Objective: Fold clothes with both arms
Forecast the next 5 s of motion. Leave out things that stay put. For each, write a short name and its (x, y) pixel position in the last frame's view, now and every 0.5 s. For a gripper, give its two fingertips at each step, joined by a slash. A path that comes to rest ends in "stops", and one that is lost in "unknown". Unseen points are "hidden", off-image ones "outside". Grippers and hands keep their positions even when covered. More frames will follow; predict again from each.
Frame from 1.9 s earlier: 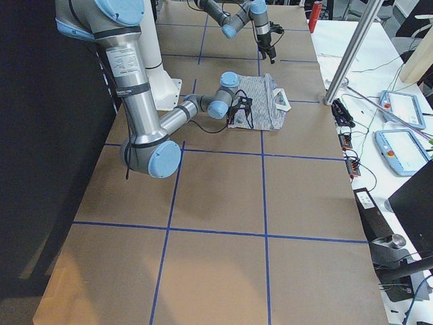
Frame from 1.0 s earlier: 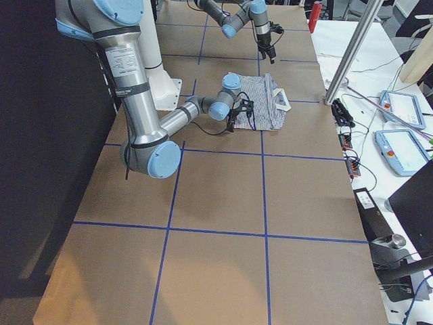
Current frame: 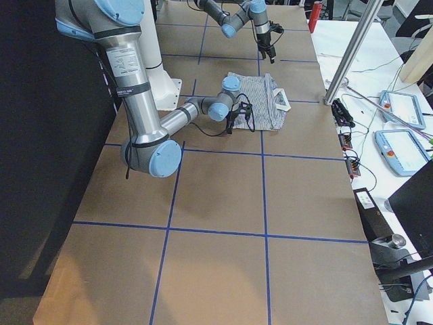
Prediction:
striped polo shirt: (256, 102) (256, 102) (256, 102) (255, 103) (239, 110) (223, 118) (210, 124) stops
robot's left gripper: (265, 59)/(273, 64) (265, 59)/(273, 64) (265, 59)/(273, 64) (265, 59)/(273, 63) (261, 59)/(269, 63) (253, 65)/(260, 69) (246, 69)/(253, 73) (225, 74)/(232, 79) (209, 83)/(216, 89) (206, 87)/(213, 92) (209, 91)/(210, 91)
robot's right gripper: (232, 126)/(230, 133) (232, 125)/(230, 132) (232, 127)/(232, 129) (230, 125)/(230, 125) (203, 132)/(203, 132) (176, 134)/(176, 134) (167, 128)/(166, 132) (185, 109)/(181, 123) (203, 102)/(198, 117) (206, 102)/(201, 117) (207, 102)/(201, 117)

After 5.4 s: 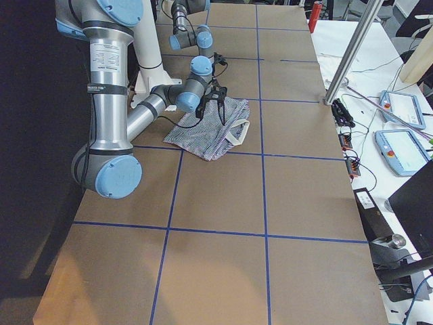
striped polo shirt: (210, 124) (219, 116) (228, 110) (237, 107) (246, 103) stops
robot's left gripper: (212, 90)/(212, 90) (230, 83)/(230, 83) (252, 78)/(252, 79) (272, 82)/(272, 82) (282, 84)/(282, 84) (286, 80)/(288, 83) (281, 70)/(285, 76) (264, 60)/(268, 66) (250, 54)/(253, 61) (247, 56)/(249, 62) (247, 56)/(249, 63)
robot's right gripper: (207, 102)/(201, 117) (207, 100)/(202, 116) (209, 99)/(204, 114) (212, 96)/(207, 112) (214, 94)/(210, 109) (218, 96)/(214, 111) (224, 100)/(221, 114) (222, 97)/(220, 109) (213, 98)/(212, 108) (211, 103)/(212, 112) (211, 107)/(212, 115)

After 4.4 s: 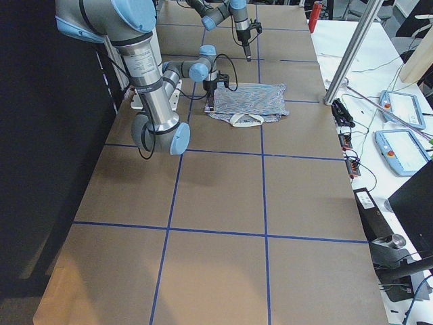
robot's right gripper: (211, 102)/(212, 111) (211, 106)/(212, 115) (212, 109)/(214, 117) (218, 113)/(220, 121) (219, 117)/(222, 125) (225, 104)/(229, 112) (216, 107)/(220, 114) (215, 115)/(220, 122) (220, 125)/(225, 133) (233, 111)/(238, 119) (241, 107)/(246, 115)

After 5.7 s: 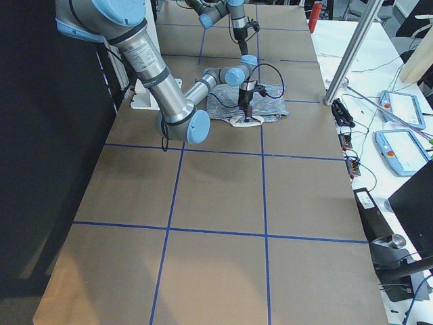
robot's left gripper: (244, 56)/(246, 61) (244, 56)/(246, 61) (244, 55)/(247, 60) (243, 45)/(245, 50) (243, 40)/(244, 46) (243, 39)/(244, 45) (242, 39)/(243, 44) (242, 40)/(243, 45) (245, 37)/(246, 43) stops
robot's right gripper: (241, 114)/(246, 122) (250, 129)/(258, 137) (261, 114)/(269, 123) (267, 110)/(274, 119) (262, 109)/(269, 117) (261, 111)/(268, 119) (276, 122)/(284, 130) (284, 120)/(292, 129) (274, 105)/(282, 114) (276, 108)/(283, 116) (285, 116)/(292, 123)

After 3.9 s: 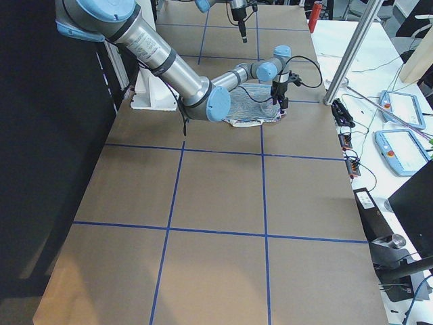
robot's left gripper: (245, 38)/(246, 43) (246, 36)/(247, 42) (246, 36)/(247, 42) (246, 36)/(247, 42) (242, 39)/(245, 45) (230, 57)/(235, 63) (219, 72)/(226, 79) (214, 77)/(221, 84) (209, 79)/(216, 87) (209, 80)/(216, 87) (211, 82)/(215, 86)
robot's right gripper: (274, 106)/(282, 114) (276, 107)/(283, 115) (283, 114)/(291, 121) (293, 121)/(302, 128) (283, 107)/(290, 116) (256, 99)/(259, 111) (241, 100)/(242, 112) stops

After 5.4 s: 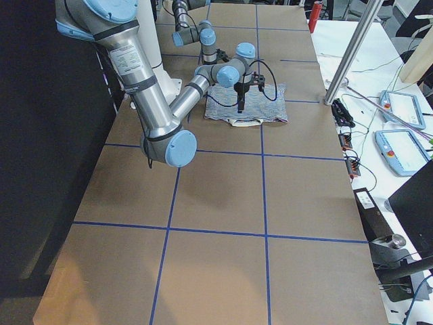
robot's left gripper: (212, 84)/(214, 85) (213, 83)/(213, 83) (211, 77)/(211, 78) stops
robot's right gripper: (239, 100)/(239, 113) (239, 100)/(239, 113) (232, 96)/(228, 108) (221, 96)/(211, 106) (216, 104)/(206, 112) (217, 106)/(208, 114) (217, 106)/(209, 115) (217, 107)/(209, 116) (217, 108)/(210, 116) (216, 110)/(212, 115) (215, 110)/(215, 111)

